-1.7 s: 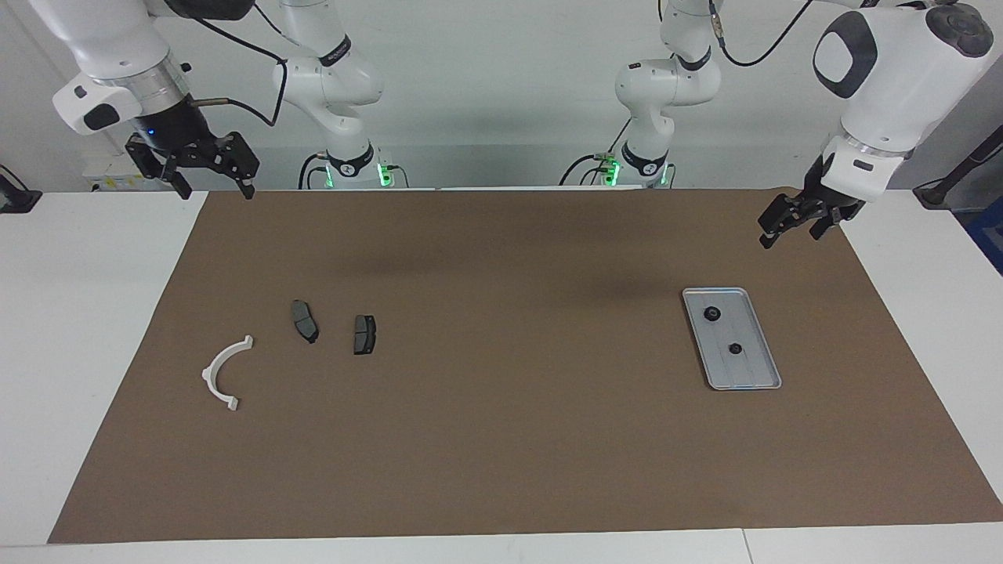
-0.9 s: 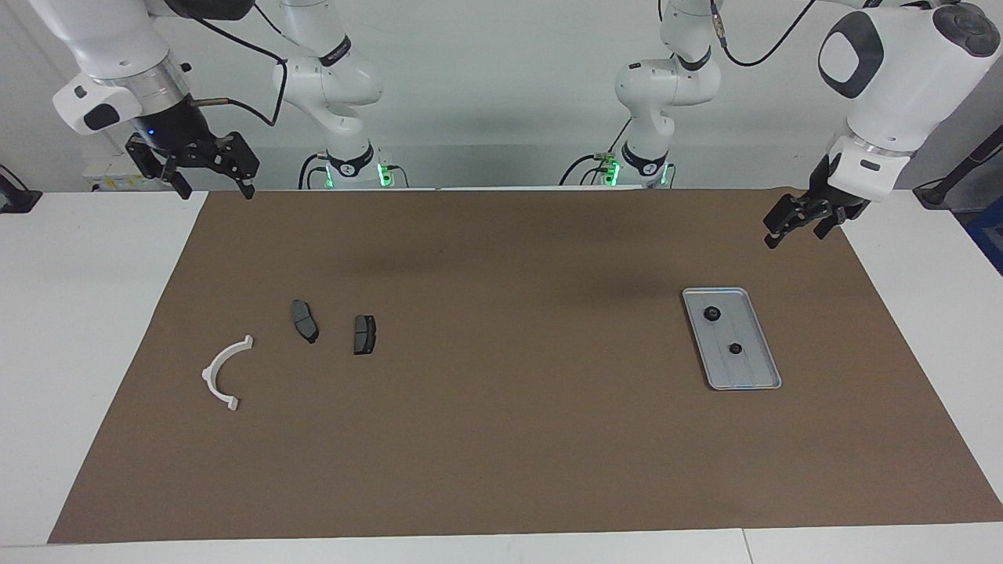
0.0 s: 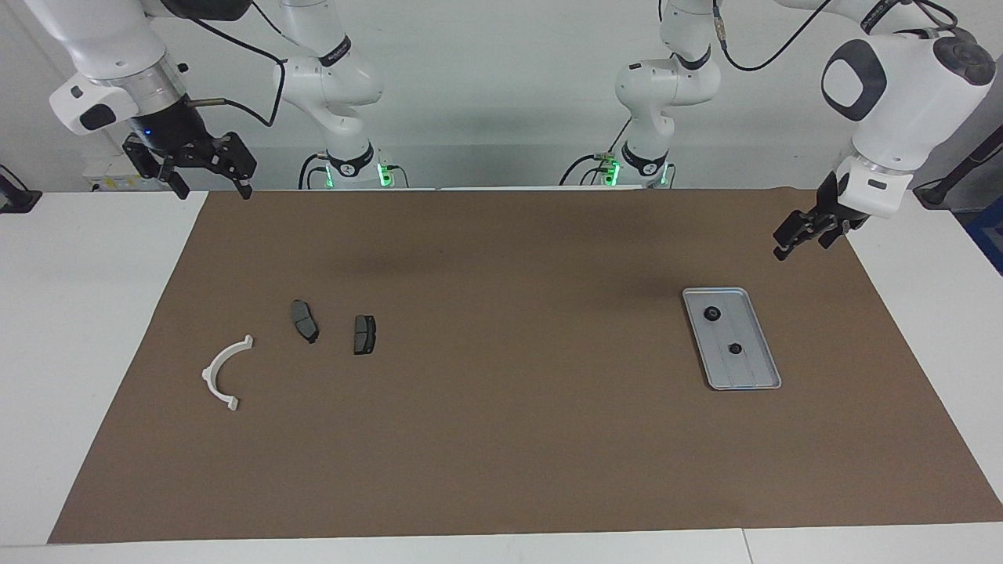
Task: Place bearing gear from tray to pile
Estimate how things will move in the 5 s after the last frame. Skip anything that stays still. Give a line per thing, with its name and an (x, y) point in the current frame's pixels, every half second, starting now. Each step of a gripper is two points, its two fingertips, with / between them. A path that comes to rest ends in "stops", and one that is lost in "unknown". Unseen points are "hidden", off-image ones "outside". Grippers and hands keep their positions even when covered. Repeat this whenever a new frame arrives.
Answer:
large black bearing gear: (712, 313) (712, 313) (712, 313) (712, 313) (712, 313) (712, 313) (712, 313) (712, 313) (691, 315) (594, 322) (563, 338)
robot's left gripper: (782, 258)/(823, 246) (749, 294)/(780, 285) (715, 316)/(739, 308) (711, 319)/(734, 312) (707, 321)/(729, 315) (706, 321)/(727, 314) (705, 320)/(725, 314) (709, 320)/(722, 316) (692, 321)/(705, 314) (596, 326)/(608, 318) (564, 349)/(575, 341)
robot's right gripper: (187, 195)/(245, 195) (186, 194)/(244, 194) (188, 194)/(246, 194) (187, 194)/(245, 194) (187, 194)/(244, 195) (186, 194)/(244, 195) (186, 195)/(244, 195) (186, 195)/(244, 195) (186, 195)/(244, 196) (182, 200)/(241, 200) (172, 230)/(235, 229)

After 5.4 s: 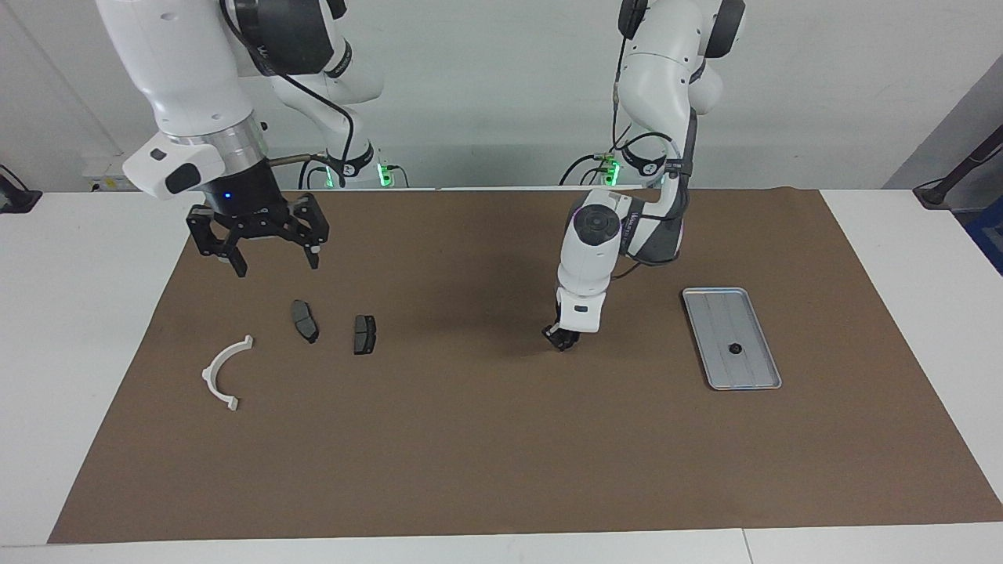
robot's left gripper: (561, 350)/(572, 341) (563, 350)/(593, 328) (653, 343)/(686, 319) (731, 341)/(765, 323) (736, 347)/(761, 335) (729, 349)/(750, 339) (730, 349)/(747, 341) (729, 353)/(747, 345) stops
robot's right gripper: (244, 271)/(311, 264) (347, 297)/(409, 281) (430, 268)/(485, 249) (484, 283)/(532, 267) (513, 308)/(556, 295) (531, 343)/(573, 332) (550, 351)/(594, 343) (553, 343)/(598, 337) (551, 344)/(594, 338) (544, 346)/(583, 342) (561, 343)/(578, 342)

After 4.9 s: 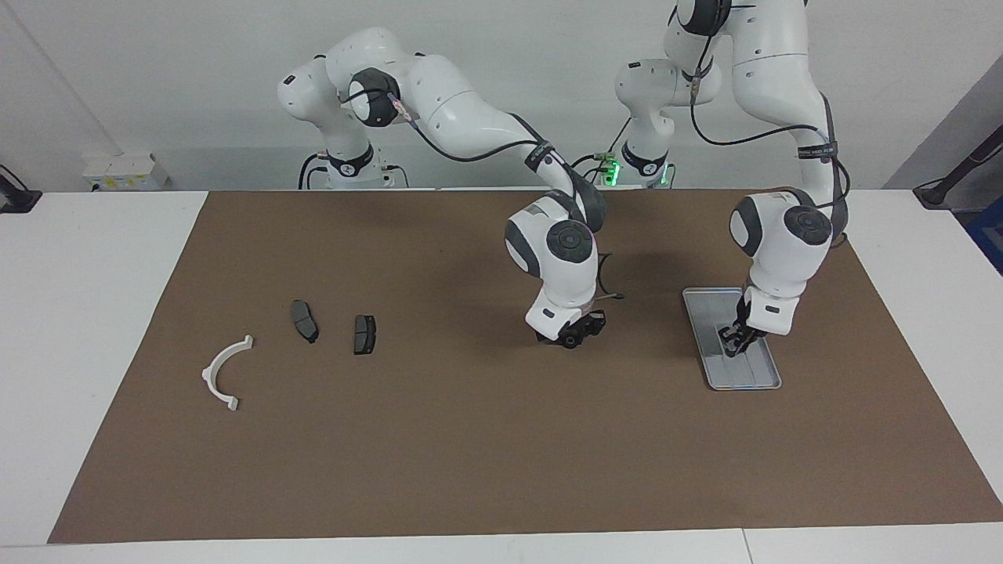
large black bearing gear: (564, 342) (564, 342) (548, 339) (515, 322) (428, 306) (314, 276) (257, 272) (253, 292) (256, 313) (262, 338) (275, 355)
small black bearing gear: (735, 348) (732, 341) (688, 334) (602, 324) (530, 318) (514, 325) (517, 327) stops
robot's left gripper: (734, 354)/(742, 350) (735, 344)/(743, 340) (690, 338)/(697, 333) (602, 326)/(609, 320) (524, 322)/(531, 316) (510, 333)/(517, 327) (516, 334)/(523, 328) (520, 333)/(527, 327) (518, 336)/(531, 324) (546, 342)/(572, 313) (665, 294)/(694, 264)
robot's right gripper: (560, 343)/(579, 342) (560, 344)/(577, 343) (539, 340)/(556, 339) (513, 318)/(532, 318) (427, 309)/(448, 308) (288, 261)/(310, 260) (235, 272)/(256, 272) (246, 291)/(265, 291) (247, 313)/(265, 313) (254, 338)/(272, 338) (268, 358)/(286, 358)

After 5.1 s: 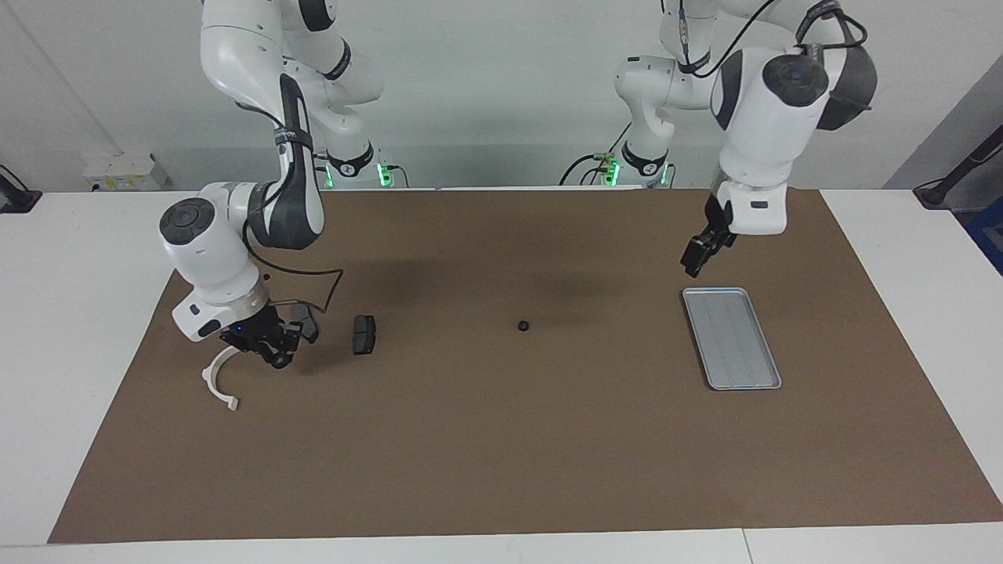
large black bearing gear: (279, 360) (282, 367) (283, 380) stops
robot's left gripper: (695, 273)/(726, 245) (759, 195)/(796, 173) (773, 189)/(811, 171) (778, 212)/(817, 196) (774, 238)/(815, 224) (776, 230)/(818, 216) (775, 234)/(817, 222) stops
robot's right gripper: (271, 359)/(289, 359) (274, 375)/(291, 375) (273, 378)/(290, 377) (265, 377)/(298, 376) (304, 354)/(330, 353) (376, 301)/(406, 299) (482, 287)/(511, 282) (520, 299)/(546, 294) (510, 318)/(535, 314) (518, 326)/(541, 322) (512, 327)/(534, 323)

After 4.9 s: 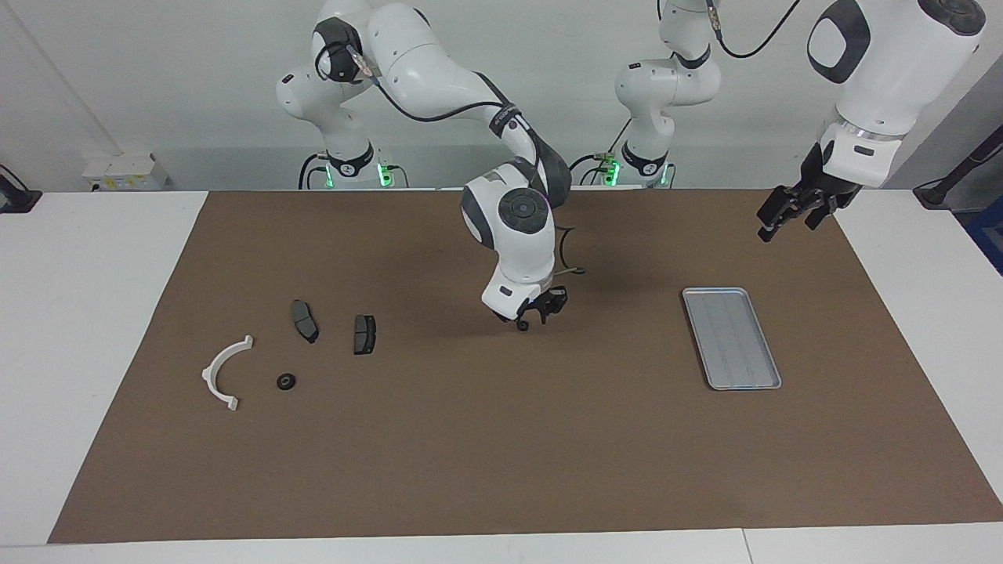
small black bearing gear: (523, 326) (523, 326) (523, 326) (523, 326) (523, 326) (523, 326) (523, 326) (520, 328) (498, 328) (426, 316) (324, 307)
robot's right gripper: (515, 327)/(537, 323) (508, 326)/(529, 323) (515, 325)/(537, 322) (515, 328)/(536, 325) (514, 329)/(535, 326) (517, 330)/(535, 327) (520, 330)/(530, 328) (514, 334)/(525, 333) (507, 331)/(519, 329) (428, 321)/(442, 320) (299, 296)/(314, 293)

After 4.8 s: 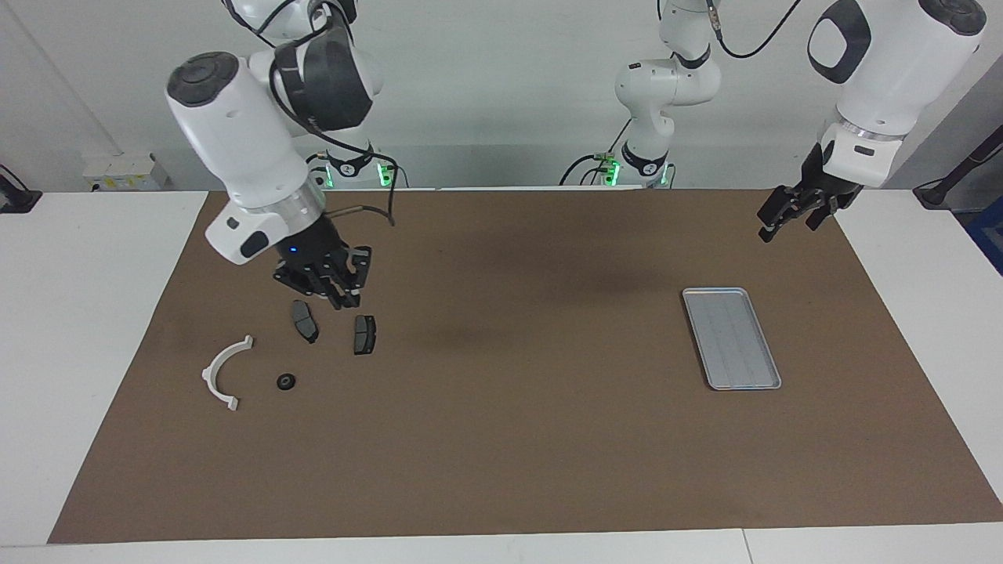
small black bearing gear: (345, 302) (290, 314) (266, 329) (293, 349) (307, 360) (313, 368) (320, 377) stops
robot's right gripper: (342, 304)/(356, 302) (255, 304)/(270, 302) (267, 335)/(281, 334) (296, 355)/(309, 354) (305, 364)/(317, 363) (312, 376)/(324, 375) (317, 383)/(328, 382) (316, 383)/(331, 382) (308, 373)/(339, 370) (239, 260)/(295, 255) (195, 171)/(257, 169)

